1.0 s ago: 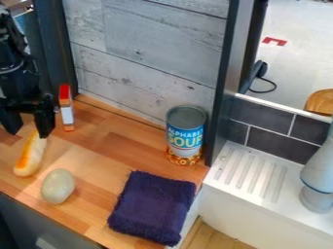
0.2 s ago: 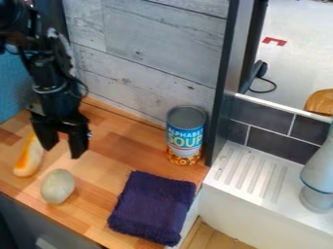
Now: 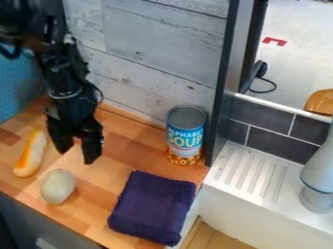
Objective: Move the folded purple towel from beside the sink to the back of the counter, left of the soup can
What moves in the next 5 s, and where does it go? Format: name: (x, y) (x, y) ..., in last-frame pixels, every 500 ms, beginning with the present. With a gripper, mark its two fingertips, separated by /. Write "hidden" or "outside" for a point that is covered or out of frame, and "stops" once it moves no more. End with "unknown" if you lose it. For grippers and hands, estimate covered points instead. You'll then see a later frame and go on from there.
folded purple towel: (152, 207) (152, 207) (152, 207) (153, 207) (159, 205) (155, 197) (145, 185) (133, 172) (109, 153) (108, 142) (104, 137)
black robot gripper: (62, 153)/(88, 163) (105, 164)/(129, 178) (111, 178)/(133, 202) (124, 190)/(144, 216) (133, 188)/(154, 213) (132, 182)/(152, 205) (122, 173)/(143, 194) (110, 162)/(131, 181) (87, 146)/(107, 161) (87, 136)/(106, 148) (78, 126)/(99, 138)

